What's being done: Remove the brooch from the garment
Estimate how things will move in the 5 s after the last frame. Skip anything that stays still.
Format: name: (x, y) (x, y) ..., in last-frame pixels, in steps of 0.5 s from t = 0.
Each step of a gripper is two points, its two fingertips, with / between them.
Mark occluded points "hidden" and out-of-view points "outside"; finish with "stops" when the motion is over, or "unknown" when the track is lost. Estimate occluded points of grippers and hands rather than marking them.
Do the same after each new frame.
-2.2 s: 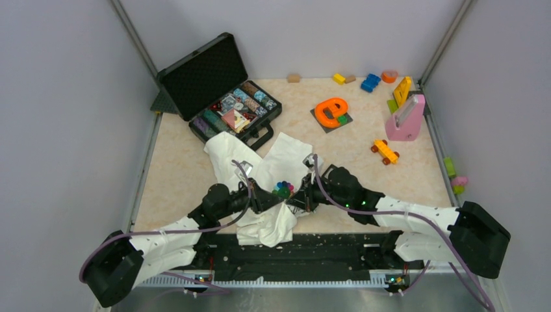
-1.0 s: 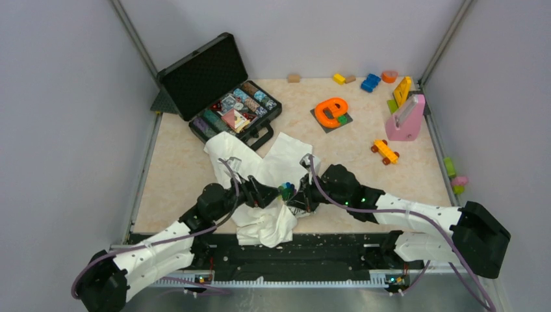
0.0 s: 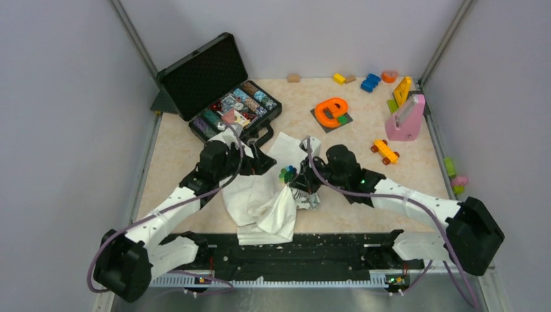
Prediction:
white printed T-shirt: (266, 186) (268, 143) (274, 153) (279, 167) stops
multicoloured flower brooch: (288, 174) (277, 141) (277, 161) (274, 180) (267, 185) (265, 190) stops
robot's left gripper: (258, 161)/(275, 161) (229, 105)/(246, 102) (249, 157)/(260, 157) (262, 178)/(272, 180) (260, 189)/(268, 188) (261, 194)/(268, 192) (266, 194)/(266, 194) stops
robot's right gripper: (290, 184)/(290, 184) (268, 72)/(268, 72) (283, 167)/(283, 167) (277, 184)/(277, 184) (268, 193)/(268, 193) (268, 197)/(268, 197) (269, 200)/(269, 198) stops

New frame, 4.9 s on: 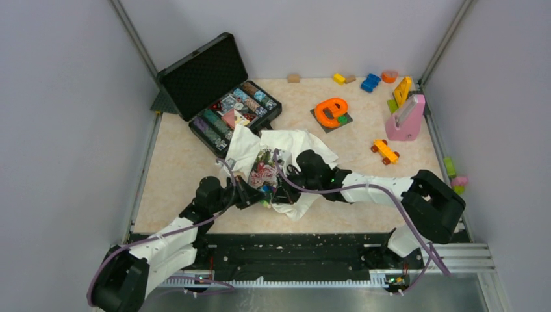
robot's right gripper: (271, 200)/(272, 200) (270, 200)/(271, 198) (278, 192)/(287, 182) (275, 196)/(282, 188) (275, 193)/(279, 191) (275, 193)/(278, 191) (274, 195)/(277, 193) (273, 195)/(275, 194) (274, 192)/(275, 192) (273, 184)/(274, 183) (275, 186)/(278, 185)

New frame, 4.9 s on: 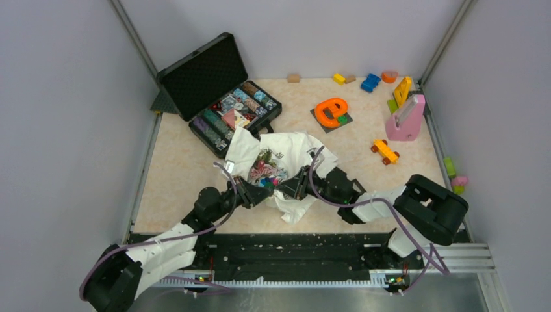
white printed T-shirt: (281, 171) (276, 162) (271, 152) (268, 152) (265, 157) (275, 172) (283, 194) (285, 198) stops
multicoloured flower brooch: (271, 184) (262, 152) (252, 115) (249, 97) (251, 89) (267, 102) (281, 149) (284, 159) (285, 161) (287, 164) (288, 166)
robot's left gripper: (272, 190)/(272, 190) (267, 178)/(267, 178) (262, 131)/(262, 131) (241, 104)/(242, 104) (240, 105)/(241, 106) (275, 100)/(276, 100) (281, 160)/(282, 160) (289, 169)/(290, 170) (290, 172)/(290, 172) (291, 174)/(291, 174) (285, 170)/(288, 175)
robot's right gripper: (275, 185)/(276, 185) (281, 181)/(289, 175) (292, 159)/(309, 146) (281, 172)/(296, 156) (285, 158)/(285, 158) (258, 207)/(260, 200) (288, 180)/(296, 170) (291, 174)/(297, 168) (294, 167)/(298, 159) (293, 168)/(293, 167) (297, 163)/(297, 163)

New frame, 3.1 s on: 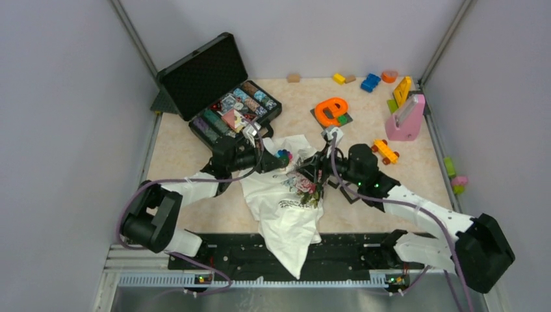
multicoloured flower brooch: (283, 157) (284, 159) (286, 162) (287, 164) (288, 167) (289, 169) (290, 172) (291, 174) stops
robot's left gripper: (285, 163)/(286, 163) (290, 170)/(290, 170) (290, 172)/(291, 172) (290, 173)/(290, 175) (285, 169)/(289, 174) (283, 167)/(288, 173) (280, 168)/(287, 177) (279, 175)/(291, 186) (280, 177)/(291, 188) (278, 175)/(290, 186) (272, 168)/(285, 178)
robot's right gripper: (296, 169)/(302, 162) (292, 169)/(297, 163) (294, 168)/(296, 160) (294, 167)/(294, 166) (298, 162)/(298, 162) (297, 165)/(297, 164) (299, 164)/(300, 164) (299, 171)/(299, 171) (298, 175)/(298, 175) stops

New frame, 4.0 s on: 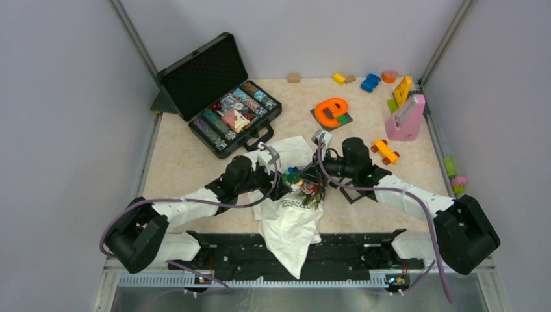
robot's left gripper: (280, 177)/(291, 188) (278, 175)/(290, 186) (273, 168)/(285, 178) (280, 173)/(293, 185) (282, 172)/(295, 183) (289, 178)/(292, 182) (280, 173)/(292, 184) (280, 178)/(286, 184) (284, 186)/(286, 189) stops
robot's right gripper: (298, 175)/(298, 175) (297, 175)/(297, 175) (297, 176)/(297, 176) (297, 176)/(297, 176) (296, 176)/(297, 176) (296, 176)/(297, 176) (293, 182)/(293, 182) (290, 183)/(290, 183) (292, 186)/(292, 186) (292, 189)/(297, 183) (293, 192)/(296, 190)

